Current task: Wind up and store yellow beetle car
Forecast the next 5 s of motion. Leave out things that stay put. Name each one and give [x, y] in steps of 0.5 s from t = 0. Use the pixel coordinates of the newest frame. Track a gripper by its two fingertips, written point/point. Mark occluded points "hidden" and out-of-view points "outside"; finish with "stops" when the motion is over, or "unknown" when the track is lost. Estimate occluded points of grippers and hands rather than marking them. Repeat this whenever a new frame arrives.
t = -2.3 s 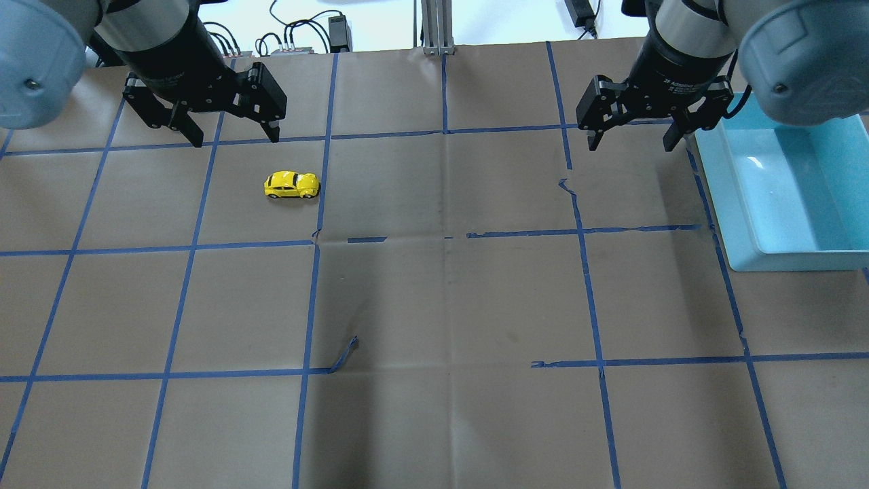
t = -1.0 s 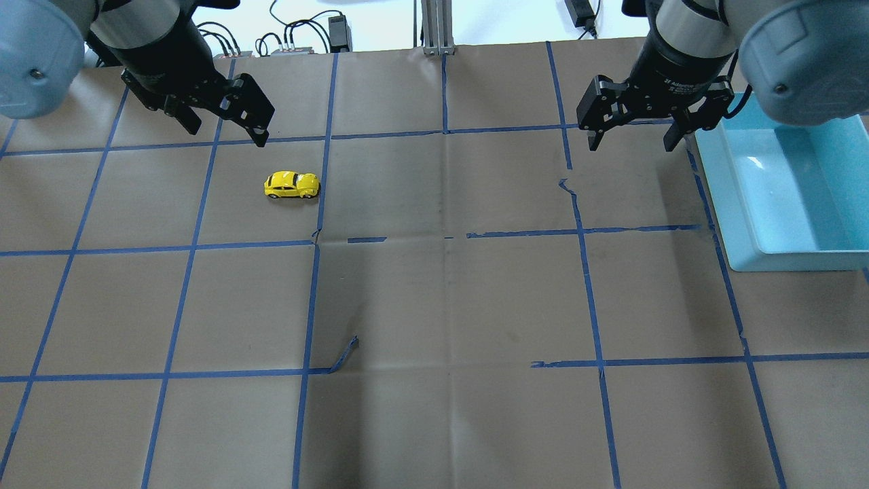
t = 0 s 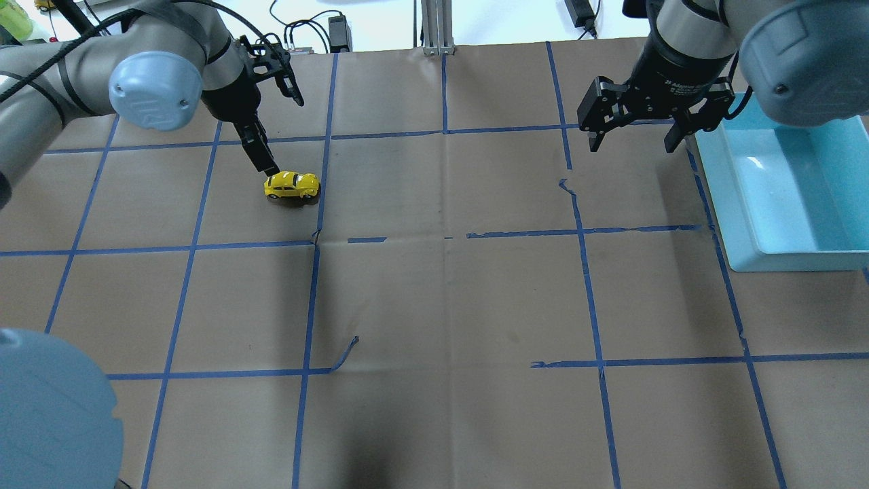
robot's left gripper: [260, 135]/[273, 171] [286, 144]/[281, 182] [289, 157]/[279, 193] [289, 168]/[283, 193] [294, 167]/[289, 184] [301, 166]/[297, 183] [299, 169]/[295, 186] [298, 172]/[294, 188] [294, 172]/[290, 189] [283, 173]/[279, 189] [272, 173]/[269, 189]

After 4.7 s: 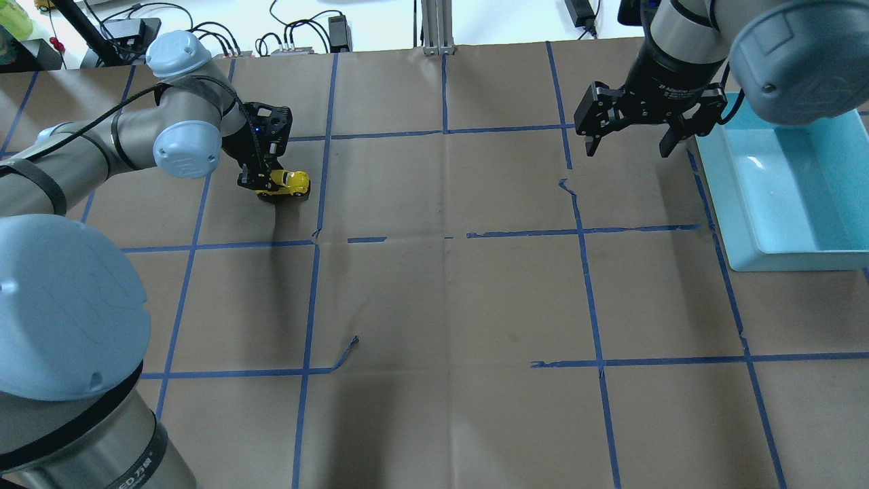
yellow toy beetle car: [282, 183] [274, 183] [271, 183] [297, 183] [390, 181] [491, 176] [528, 174] [543, 173] stops
robot's left gripper: [279, 173]/[275, 189] [269, 173]/[266, 189] [267, 173]/[263, 190] [264, 146]/[258, 183] [266, 118]/[283, 160] [218, 123]/[274, 147] [199, 138]/[268, 139] stops
robot's right gripper: [592, 151]/[660, 152] [591, 149]/[659, 151] [590, 148]/[659, 150] [589, 149]/[657, 151] [589, 149]/[657, 151] [591, 151]/[659, 151] [596, 164]/[654, 143] [606, 177]/[637, 134] [594, 168]/[605, 121] [568, 170]/[567, 127] [559, 177]/[551, 137]

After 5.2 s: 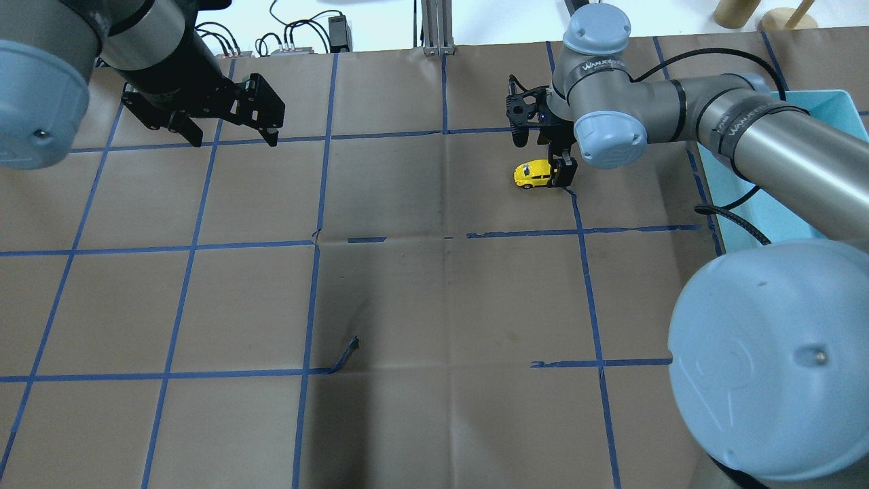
yellow toy beetle car: [543, 173] [543, 173] [543, 172] [556, 162] [570, 152] [650, 149] [725, 155] [761, 156] [797, 157] [801, 168] [798, 181]
robot's right gripper: [553, 184]/[544, 145] [548, 191]/[540, 153] [547, 192]/[543, 157] [549, 172]/[547, 155] [574, 154]/[573, 137] [654, 143]/[652, 125] [739, 156]/[734, 138] [792, 152]/[786, 133] [816, 159]/[814, 139] [806, 169]/[814, 154] [804, 165]/[823, 158]

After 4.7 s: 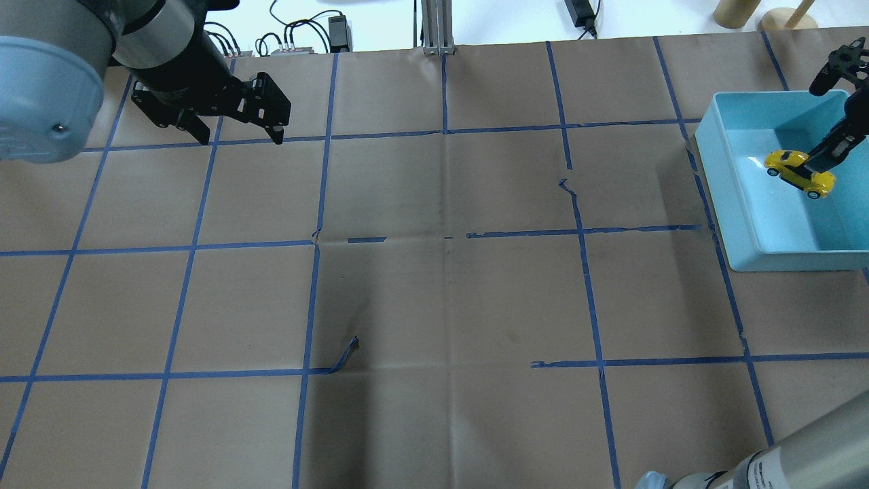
yellow toy beetle car: [800, 173] [797, 186] [786, 203] [780, 213] stops
robot's right gripper: [803, 170]/[814, 158] [802, 170]/[822, 167] [782, 196]/[803, 198] [780, 197]/[802, 199] [781, 178]/[836, 181] [781, 124]/[841, 127] [716, 84]/[787, 89] [631, 104]/[704, 109] [602, 124]/[675, 128] [597, 141]/[671, 145] [597, 141]/[672, 145]

